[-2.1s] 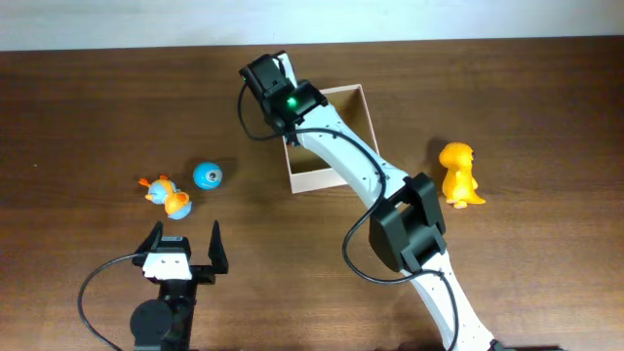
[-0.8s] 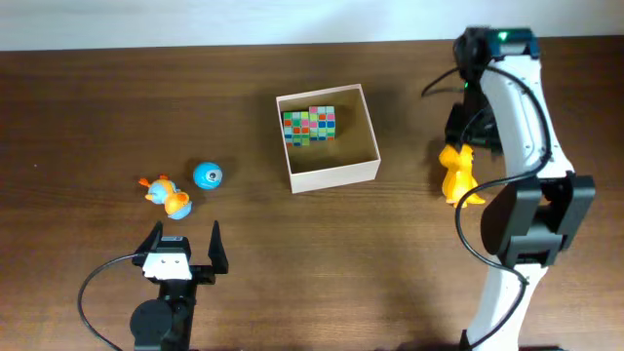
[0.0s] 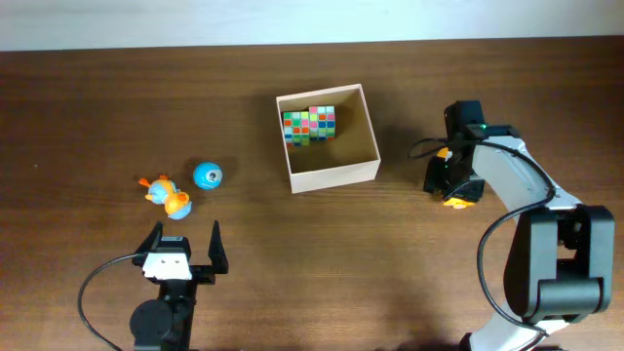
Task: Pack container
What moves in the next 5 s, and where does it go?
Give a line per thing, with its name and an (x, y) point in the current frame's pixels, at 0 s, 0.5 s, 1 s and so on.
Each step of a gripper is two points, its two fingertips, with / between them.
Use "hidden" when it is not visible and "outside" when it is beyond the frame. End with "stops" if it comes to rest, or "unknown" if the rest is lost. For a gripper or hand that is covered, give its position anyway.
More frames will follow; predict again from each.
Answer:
yellow toy dinosaur: (456, 176) (458, 170) (458, 169) (458, 169) (459, 174) (457, 124) (360, 116) (321, 123) (322, 147) (323, 155) (323, 157)
robot's right gripper: (431, 190)/(457, 196) (437, 181)/(464, 185) (449, 155)/(470, 157) (451, 166)/(458, 166) (457, 171)/(457, 171) (456, 121)/(456, 121) (350, 112)/(350, 112) (336, 118)/(336, 118) (331, 146)/(331, 146) (316, 168)/(321, 136) (346, 86)/(396, 57)

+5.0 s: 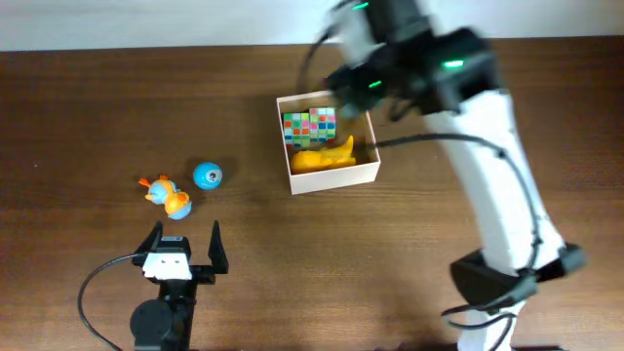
blue and orange toy duck: (168, 197) (168, 197) (168, 197) hidden (168, 197) (168, 197) (168, 197) (168, 198) (168, 200) (171, 181) (177, 128)
robot's left gripper: (163, 221)/(215, 221) (157, 223)/(209, 220) (151, 222)/(204, 217) (140, 200)/(198, 199) (185, 158)/(233, 161) (175, 180)/(221, 169) (130, 199)/(162, 163) (143, 215)/(172, 181) (163, 205)/(164, 204) (169, 191)/(171, 189) (170, 134)/(172, 132)
robot's right gripper: (333, 92)/(379, 58) (465, 101)/(518, 116) (440, 133)/(487, 145) stops

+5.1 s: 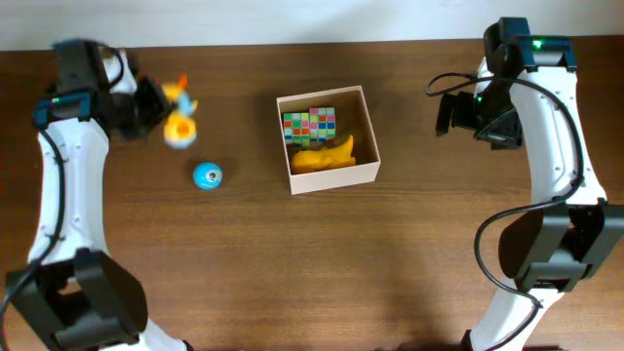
blue and orange toy duck: (178, 114) (277, 81) (340, 121) (339, 144) (336, 153) hidden (328, 146) stops
robot's left gripper: (178, 96)/(178, 96) (313, 71)/(315, 72) (345, 107)/(347, 108) (344, 134)/(346, 136) (328, 130)/(360, 153) (337, 123)/(371, 149) (273, 102)/(315, 111) (184, 143)/(231, 137) (189, 173)/(232, 167) (195, 177)/(231, 171) (205, 173)/(222, 170)

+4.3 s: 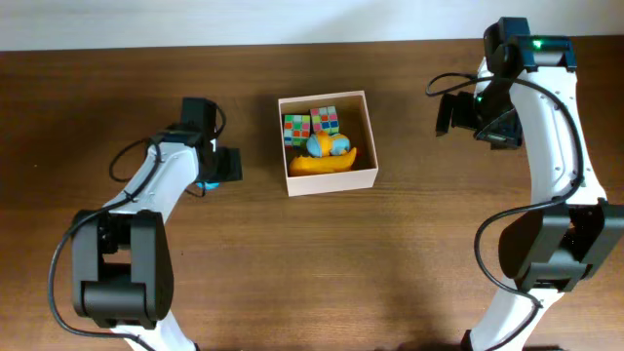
blue ball with an eye: (208, 175) (211, 169) (215, 163) (272, 109) (336, 96) (342, 103) (346, 111) (350, 120) (352, 126) stops
robot's left gripper: (192, 176)/(234, 170) (205, 173)/(222, 170) (209, 160)/(225, 157) (271, 102)/(284, 105) (329, 88)/(345, 96) (334, 100)/(348, 107) (338, 103)/(368, 118) (334, 102)/(366, 117) (326, 99)/(336, 103) (339, 118)/(344, 120) (348, 116)/(353, 119)

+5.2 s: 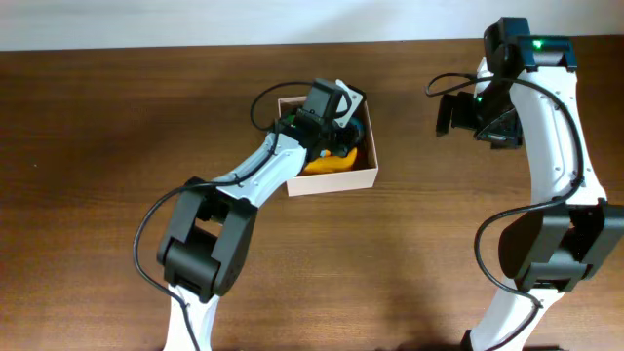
robot's left gripper: (349, 126)/(353, 129) (349, 123)/(354, 125) (307, 91)/(324, 98) (196, 112)/(219, 108) (160, 120)/(206, 107) (155, 125)/(202, 112) (109, 95)/(164, 75) (146, 202)/(195, 192) (161, 222)/(211, 217) stops

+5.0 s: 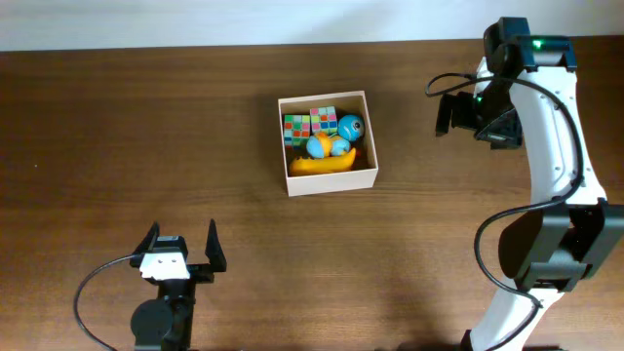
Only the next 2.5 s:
robot's right gripper: (438, 134)/(485, 145) (441, 91)/(488, 101) (465, 103)/(530, 97) (445, 199)/(502, 194) (435, 219)/(487, 212) (435, 220)/(486, 213)

